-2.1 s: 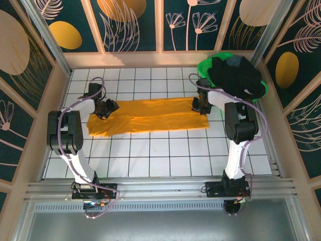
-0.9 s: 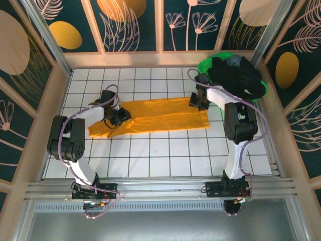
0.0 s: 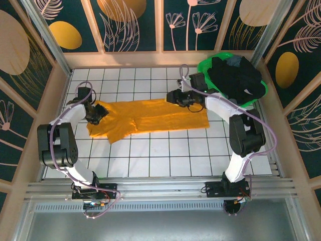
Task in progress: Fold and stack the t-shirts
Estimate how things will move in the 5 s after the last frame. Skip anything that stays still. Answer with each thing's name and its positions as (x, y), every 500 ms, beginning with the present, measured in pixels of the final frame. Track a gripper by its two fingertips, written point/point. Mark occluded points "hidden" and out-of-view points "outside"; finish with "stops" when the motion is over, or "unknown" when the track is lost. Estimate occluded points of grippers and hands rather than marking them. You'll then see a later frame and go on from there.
robot's left gripper: (102, 119)/(106, 115) (101, 124)/(105, 120) (100, 126)/(104, 122) (98, 126)/(102, 122) (100, 128)/(104, 124) (101, 130)/(105, 127) (103, 131)/(106, 128) (103, 128)/(103, 128) (99, 114)/(99, 114) (98, 116)/(99, 115) (92, 110)/(96, 106)
robot's right gripper: (166, 100)/(170, 102) (161, 101)/(165, 103) (160, 101)/(165, 103) (160, 102)/(164, 104) (160, 102)/(164, 104) (160, 102)/(164, 104) (160, 102)/(164, 104) (160, 102)/(164, 104) (160, 102)/(164, 104) (162, 102)/(166, 104) (190, 102)/(192, 103)

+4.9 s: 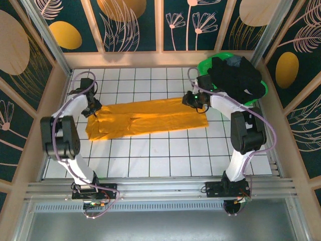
orange t-shirt: (146, 118) (147, 117) (151, 111) (157, 116) (157, 116) (157, 116) (158, 117) (159, 118) (160, 116) (160, 103) (160, 98)
robot's left gripper: (89, 113)/(95, 109) (113, 119)/(115, 118) (123, 90)/(124, 88) (157, 80)/(159, 78) (149, 80)/(154, 75) (126, 138)/(133, 135) (131, 157)/(139, 155) (134, 162)/(137, 161) (141, 158)/(141, 158) (141, 117)/(141, 117) (143, 98)/(143, 98)
robot's right gripper: (183, 102)/(185, 103) (194, 102)/(195, 102) (191, 125)/(193, 125) (163, 151)/(167, 150) (173, 144)/(181, 144) (173, 157)/(181, 156) (175, 159)/(176, 159) (176, 162)/(176, 162) (176, 157)/(176, 157) (173, 122)/(174, 122) (174, 98)/(175, 98)

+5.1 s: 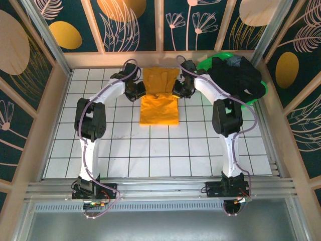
orange t-shirt: (160, 97) (160, 96) (160, 96) (160, 96) (161, 98) (161, 109) (161, 102) (161, 99) (163, 94) stops
robot's left gripper: (143, 95)/(143, 95) (137, 99)/(145, 95) (136, 126)/(142, 121) (142, 123)/(145, 120) (145, 116)/(145, 116) (143, 132)/(143, 132) (141, 110)/(141, 110) (146, 89)/(146, 89) (149, 79)/(149, 79) (143, 83)/(147, 77) (155, 104)/(160, 96)
robot's right gripper: (174, 96)/(175, 96) (177, 92)/(186, 97) (174, 118)/(183, 122) (173, 120)/(178, 123) (176, 118)/(176, 118) (177, 137)/(177, 137) (176, 111)/(176, 111) (177, 92)/(177, 92) (180, 82)/(180, 82) (179, 78)/(185, 84) (186, 87)/(194, 92)

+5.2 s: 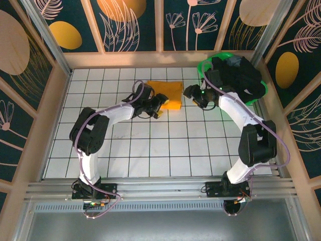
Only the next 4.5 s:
orange t-shirt: (162, 95) (162, 95) (157, 92) (130, 89) (102, 87) (91, 86) stops
robot's left gripper: (162, 111)/(167, 101) (168, 110)/(171, 100) (165, 102)/(165, 102) (108, 96)/(108, 96) (96, 98)/(100, 93) (98, 84)/(107, 71) (68, 125)/(82, 111) (80, 113)/(97, 106) stops
robot's right gripper: (185, 95)/(192, 101) (189, 95)/(196, 101) (192, 96)/(199, 103) (187, 99)/(194, 105) (179, 96)/(186, 101) (187, 74)/(195, 83) (227, 101)/(242, 111) (218, 109)/(235, 114) (221, 110)/(237, 114) (218, 108)/(235, 112)

